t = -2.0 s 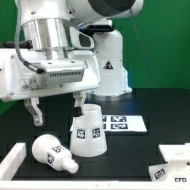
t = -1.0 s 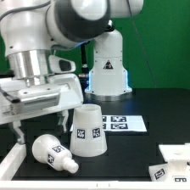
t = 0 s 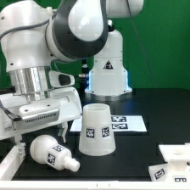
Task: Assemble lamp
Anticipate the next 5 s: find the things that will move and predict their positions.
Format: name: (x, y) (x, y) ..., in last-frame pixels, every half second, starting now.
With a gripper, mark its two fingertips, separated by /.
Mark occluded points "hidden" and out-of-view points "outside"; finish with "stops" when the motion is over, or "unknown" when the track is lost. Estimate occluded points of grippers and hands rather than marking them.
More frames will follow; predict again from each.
white lamp bulb: (53, 153) (51, 153) (53, 130) (83, 119) (112, 109) (134, 103) (146, 106) (157, 108) (160, 112) (150, 119) (140, 125)
gripper: (57, 145)/(28, 155) (55, 146)/(31, 154) (54, 128)/(30, 134) (73, 113)/(55, 118) (90, 108)/(89, 110) (109, 102)/(125, 101) (129, 100)/(155, 98) (145, 98)/(176, 96) (151, 111)/(178, 112) (141, 116)/(167, 117) (129, 123)/(154, 124)

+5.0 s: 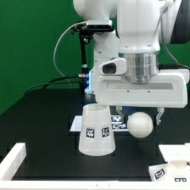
white lamp bulb: (140, 125) (140, 125) (147, 126) (161, 129) (159, 133) (159, 134) (160, 134) (160, 134) (161, 133) (164, 133) (168, 133)
gripper: (129, 123)/(154, 124) (129, 123)/(154, 124) (137, 121)/(162, 121) (150, 127)/(175, 128) (147, 132)/(172, 134) (145, 132)/(175, 134) (145, 131)/(175, 132) (150, 118)/(182, 117) (140, 117)/(172, 118) (148, 120)/(180, 123) (151, 125)/(183, 130)

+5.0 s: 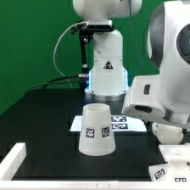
white lamp bulb: (168, 133) (172, 132) (172, 132) (171, 132) (168, 128) (156, 107) (147, 95) (154, 86) (164, 87) (188, 94) (188, 95)
gripper: (151, 125)/(183, 130) (158, 130)/(188, 137) (159, 127)/(188, 134) (157, 131)/(187, 139) (159, 132)/(183, 139) (139, 100)/(166, 105) (133, 98)/(163, 102) (138, 79)/(170, 76) (146, 80)/(179, 75) outside (176, 87)/outside

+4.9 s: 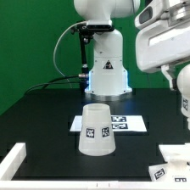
white lamp bulb: (188, 93) (188, 102) (183, 107) (183, 112) (183, 117) (183, 123) (182, 126) (180, 126) (179, 127) (180, 128) (181, 128)
gripper: (181, 88)/outside (174, 95)/outside (169, 100)/outside (165, 106)/outside (169, 109)/outside (168, 115)/outside (171, 118)/outside (168, 118)/outside (164, 118)/outside (168, 106)/outside (167, 107)/outside

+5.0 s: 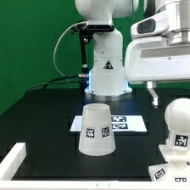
white lamp bulb: (181, 128) (180, 128) (179, 128) (180, 128) (180, 128) (176, 128) (177, 127) (179, 127) (184, 127) (188, 126) (188, 126)
white lamp base: (176, 167) (176, 167) (176, 167) (176, 167) (176, 167) (176, 167) (176, 167) (177, 167) (177, 166) (180, 163) (181, 163)
gripper: (167, 107)/outside (160, 105)/outside (149, 99)/outside (151, 98)/outside (157, 104)/outside (153, 116)/outside (160, 120)/outside (159, 119)/outside (164, 121)/(187, 131) (184, 128)/outside (182, 126)/outside

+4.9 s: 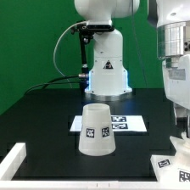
white lamp bulb: (188, 126) (187, 125) (188, 124) (178, 127) (178, 129) stops
white lamp base: (182, 162) (177, 166) (178, 165) (176, 167) stops
gripper: (183, 127)/outside (169, 121)/(188, 127) (177, 114)/outside (161, 113)/outside (161, 115)/outside (157, 117)/outside (157, 117)/outside (162, 124)/outside (165, 124)/outside (166, 121)/outside (171, 121)/outside

